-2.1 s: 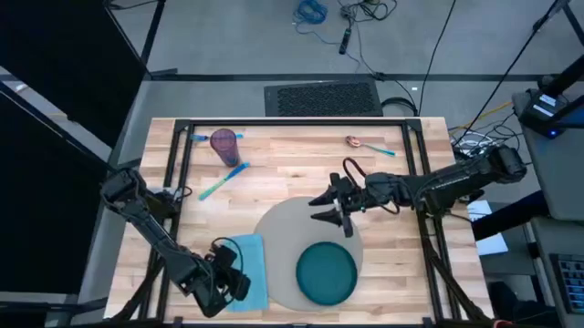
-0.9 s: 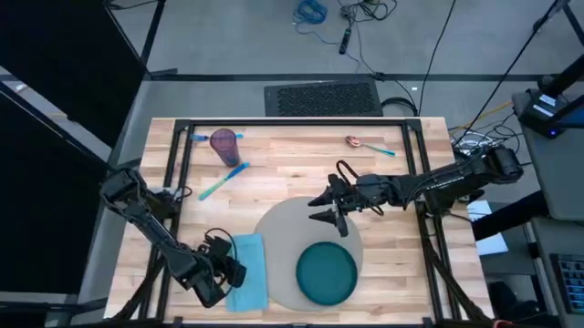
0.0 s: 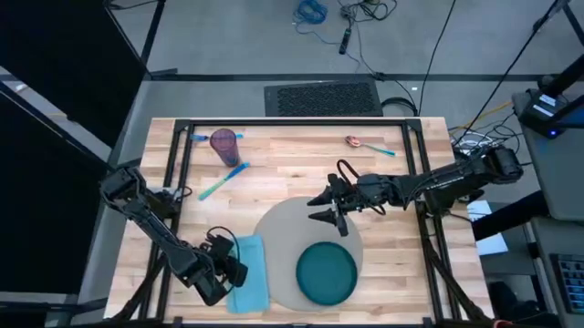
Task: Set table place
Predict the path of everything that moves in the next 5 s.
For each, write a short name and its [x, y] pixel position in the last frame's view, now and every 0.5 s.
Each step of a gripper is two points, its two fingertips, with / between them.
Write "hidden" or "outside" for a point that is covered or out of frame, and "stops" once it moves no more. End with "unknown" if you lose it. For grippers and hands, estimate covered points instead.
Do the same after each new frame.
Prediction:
left gripper: [231, 278]/[235, 273] [228, 279]/[231, 274] [226, 280]/[230, 275] [227, 274]/[231, 269] [238, 276]/[242, 271] [250, 275]/[254, 271] [254, 276]/[258, 272] stops
right gripper: [307, 204]/[308, 216] [307, 204]/[308, 216] [307, 203]/[308, 216] [306, 203]/[307, 216] [309, 212]/[310, 224] [314, 222]/[315, 234] [317, 231]/[319, 243] stops

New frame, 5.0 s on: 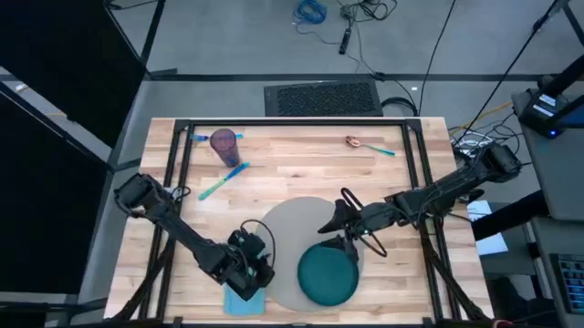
left gripper: [257, 274]/[261, 270] [236, 225]/[239, 220] [222, 187]/[224, 179] [226, 167]/[227, 159] [228, 168]/[229, 158] [227, 169]/[228, 159] [222, 185]/[223, 173] [217, 198]/[219, 184] [219, 193]/[217, 182] [222, 191]/[218, 183] [226, 194]/[223, 188]
right gripper: [318, 232]/[319, 244] [316, 211]/[318, 223] [315, 180]/[316, 189] [338, 159]/[338, 167] [348, 140]/[353, 149] [346, 141]/[349, 150] [336, 151]/[340, 159] [328, 159]/[333, 166] [328, 163]/[333, 169] stops

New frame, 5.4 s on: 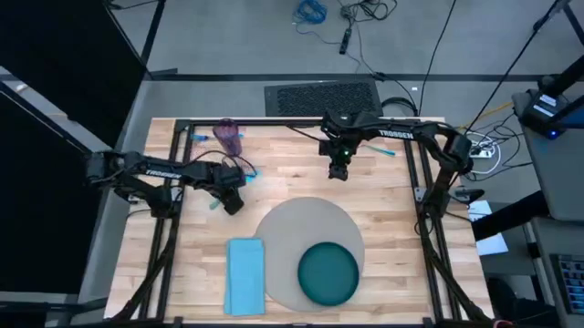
blue-green knife: [235, 190] [268, 204] stops
left gripper: [229, 196]/[227, 192] [254, 214]/[252, 210] [252, 215]/[250, 211] [252, 215]/[250, 211] [253, 215]/[251, 211] [252, 216]/[250, 212] [251, 217]/[249, 213] [253, 216]/[251, 213] stops
right gripper: [330, 167]/[336, 173] [327, 177]/[333, 184] [294, 194]/[297, 204] [288, 190]/[292, 200] [285, 189]/[290, 196] stops

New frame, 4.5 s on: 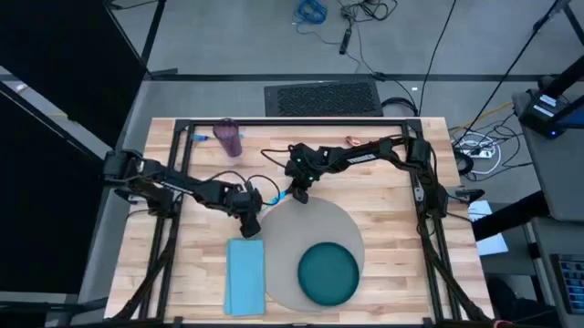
blue-green knife: [268, 206] [268, 207] [268, 204] [268, 202] [268, 203] [268, 204] [269, 205] [270, 205] [271, 205] [273, 204] [279, 199]
left gripper: [255, 219]/[253, 214] [256, 219]/[254, 215] [257, 216]/[255, 211] [257, 213]/[255, 208] [260, 213]/[257, 207] [260, 213]/[258, 208] [261, 214]/[258, 209] [261, 214]/[258, 210] [262, 214]/[259, 210] [264, 214]/[261, 210] [270, 213]/[268, 209]
right gripper: [286, 190]/[289, 193] [285, 190]/[289, 194] [285, 188]/[289, 192] [286, 187]/[289, 190] [286, 187]/[290, 190] [287, 187]/[290, 190] [287, 187]/[291, 191] [289, 188]/[292, 191] [290, 188]/[293, 191] [290, 185]/[294, 189] [288, 176]/[293, 179]

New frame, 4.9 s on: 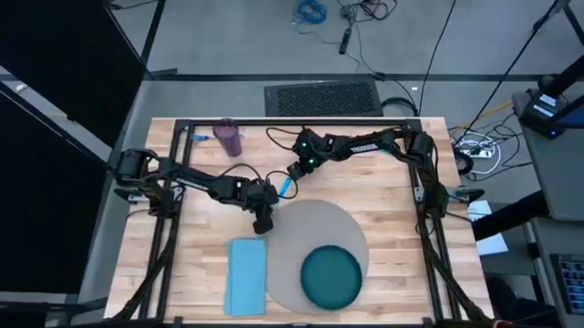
blue-green knife: [279, 199] [278, 200] [277, 201] [276, 201] [290, 201] [300, 200] [301, 200] [302, 200] [304, 197] [304, 191] [304, 191]
left gripper: [272, 213]/[269, 210] [264, 213]/[265, 205] [256, 213]/[260, 200] [251, 213]/[257, 197] [250, 215]/[257, 199] [249, 217]/[256, 201] [248, 218]/[255, 202] stops
right gripper: [288, 175]/[293, 178] [285, 181]/[291, 185] [281, 188]/[289, 192] [276, 195]/[283, 199] [288, 198]/[291, 202] [298, 198]/[299, 203] [299, 198]/[300, 204] [300, 198]/[301, 204] [304, 195]/[306, 201] [307, 190]/[310, 198] [310, 205]/[314, 214]

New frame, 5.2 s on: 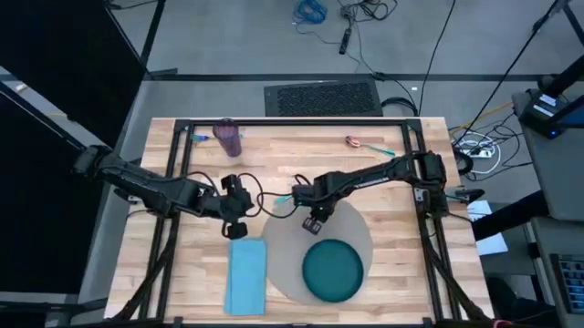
round gray placemat: [318, 250] [318, 250] [318, 250] [297, 256] [293, 251] stops
teal plate: [333, 271] [333, 271] [333, 271] [316, 272] [312, 264] stops
blue-green knife: [304, 191] [304, 191] [304, 191] [303, 190] [304, 190] [304, 190] [304, 190] [315, 193] [334, 198] [349, 202] [349, 201]
left gripper: [245, 220]/[254, 205] [245, 220]/[254, 205] [245, 223]/[252, 207] [244, 225]/[252, 209] [244, 225]/[252, 209] [244, 225]/[252, 210] [244, 225]/[252, 210] [243, 225]/[251, 210] [242, 225]/[251, 210] [242, 224]/[250, 208] [246, 208]/[254, 192]
right gripper: [311, 211]/[316, 221] [306, 217]/[310, 226] [311, 229]/[316, 235] [294, 232]/[298, 239] [289, 203]/[294, 212] [299, 184]/[302, 194] [301, 187]/[303, 193] [314, 191]/[316, 197] [334, 197]/[336, 203] [351, 203]/[353, 213] [339, 193]/[342, 204]

